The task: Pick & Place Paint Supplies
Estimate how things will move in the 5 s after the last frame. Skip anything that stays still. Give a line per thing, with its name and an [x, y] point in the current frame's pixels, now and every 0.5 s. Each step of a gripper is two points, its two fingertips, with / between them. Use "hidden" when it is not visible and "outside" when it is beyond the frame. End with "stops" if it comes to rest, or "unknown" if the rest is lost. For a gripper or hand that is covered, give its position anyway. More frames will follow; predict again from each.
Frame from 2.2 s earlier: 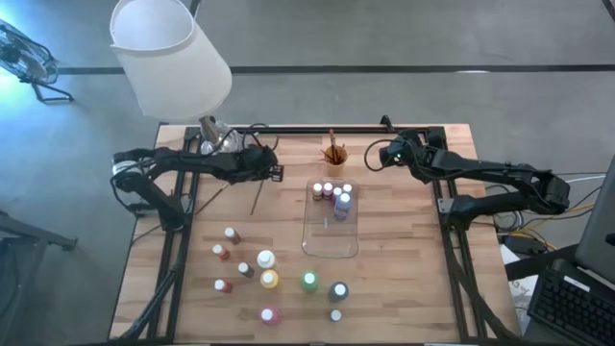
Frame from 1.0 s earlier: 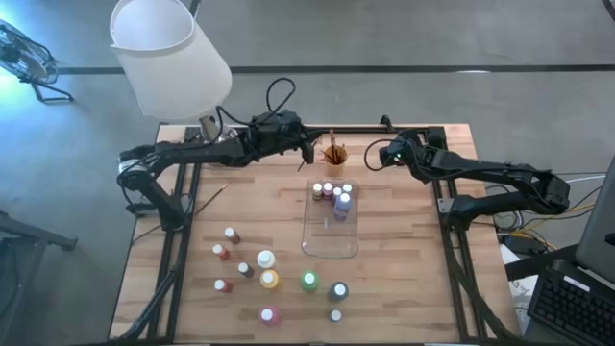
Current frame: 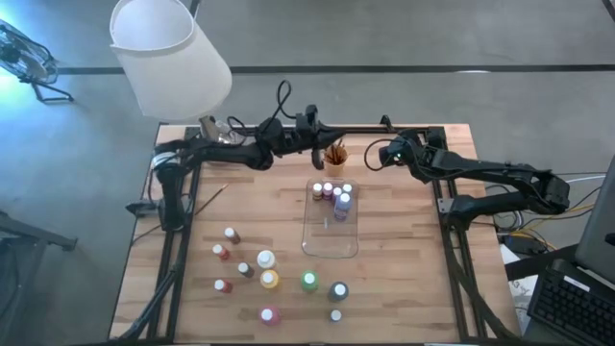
robot's left gripper: [344, 129]/[344, 129] [350, 130]/[350, 130] [350, 136]/[350, 136] [348, 136]/[348, 136] [346, 136]/[346, 136] [345, 136]/[346, 139] [338, 129]/[339, 133] [274, 141]/[278, 144] [234, 153]/[241, 158] [216, 169]/[223, 174] [225, 174]/[231, 179]

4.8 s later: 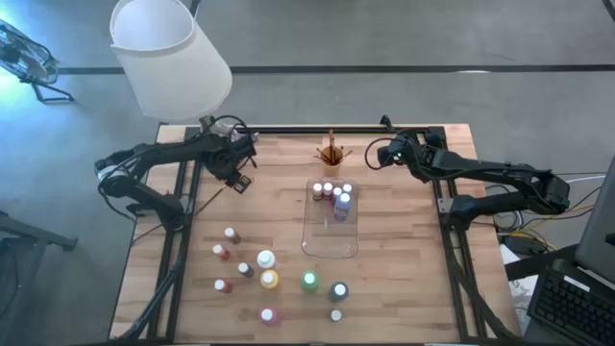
thin brown paintbrush: [210, 200] [210, 200] [210, 200] [210, 200] [210, 200] [210, 200] [225, 193] [241, 188] [261, 183] [284, 169] [307, 156]
robot's left gripper: [223, 173]/[229, 178] [224, 179]/[230, 184] [225, 178]/[231, 182] [226, 177]/[232, 181] [225, 180]/[229, 182] [226, 181]/[227, 181] [238, 172]/[238, 172] [259, 169]/[259, 169] [274, 164]/[274, 164] [298, 152]/[298, 152] [316, 132]/[316, 132]

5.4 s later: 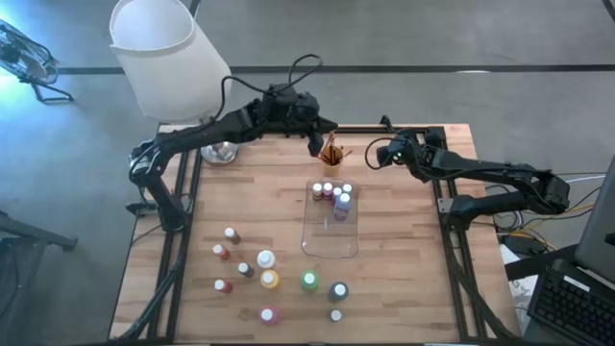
thin brown paintbrush: [326, 145] [337, 147] [339, 151] stops
robot's left gripper: [335, 125]/[335, 125] [344, 128]/[344, 128] [348, 135]/[348, 135] [339, 143]/[339, 143] [336, 146]/[336, 147] [332, 141]/[335, 146] [321, 151]/[323, 158] [311, 210]/[310, 219] [304, 240]/[302, 250] [298, 253]/[296, 262] [294, 264]/[292, 273]
robot's right gripper: [400, 137]/[400, 137] [400, 138]/[400, 137] [400, 138]/[400, 138] [400, 138]/[400, 138] [400, 138]/[400, 138] [400, 138]/[400, 138] [399, 139]/[399, 139] [397, 140]/[397, 140] [398, 144]/[398, 144] [396, 145]/[397, 145] [382, 162]/[382, 162]

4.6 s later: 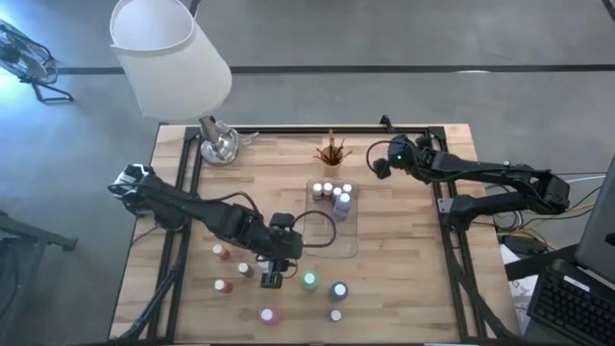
robot's left gripper: [297, 255]/[296, 264] [294, 265]/[291, 274] [292, 264]/[290, 273] [290, 264]/[288, 274] [295, 276]/[292, 285] [302, 269]/[297, 284] [307, 260]/[302, 276] [303, 260]/[298, 275] [303, 263]/[298, 278] [307, 267]/[301, 281] [313, 270]/[306, 284]
robot's right gripper: [391, 149]/[391, 149] [384, 164]/[384, 164] [390, 186]/[391, 186] [391, 195]/[391, 195] [391, 196]/[391, 196] [396, 179]/[396, 179] [395, 179]/[395, 179] [391, 189]/[391, 189] [389, 204]/[389, 203] stops

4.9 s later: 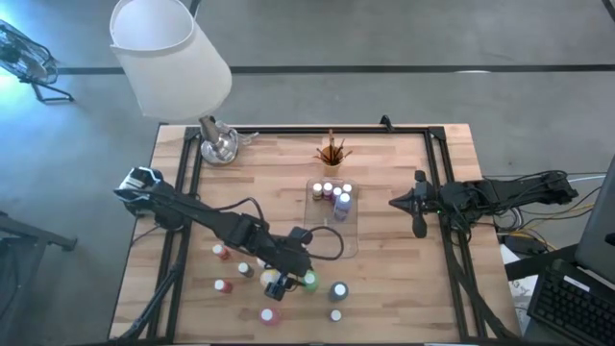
green paint bottle: [309, 282] [309, 282] [309, 282] [309, 282] [310, 280] [316, 259] [328, 221] [326, 207] [327, 200] stops
robot's left gripper: [312, 269]/[306, 284] [314, 271]/[308, 285] [316, 272]/[309, 286] [317, 275]/[310, 288] [316, 272]/[313, 280] [323, 249]/[320, 259] [331, 209]/[331, 219] [327, 183]/[329, 192] [330, 186]/[331, 194] [335, 190]/[336, 198] [333, 186]/[335, 199]

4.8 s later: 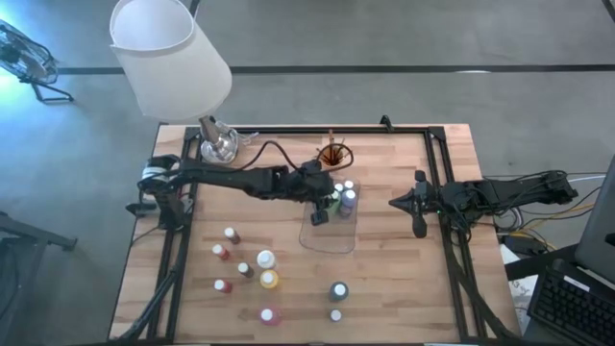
robot's left gripper: [335, 189]/[336, 197] [323, 183]/[325, 199] [309, 214]/[308, 231] [304, 215]/[304, 231] [306, 225]/[306, 241] [313, 234]/[312, 250] [318, 238]/[316, 254] [318, 227]/[316, 245] [318, 270]/[311, 289] [285, 260]/[284, 279] [262, 240]/[267, 257]

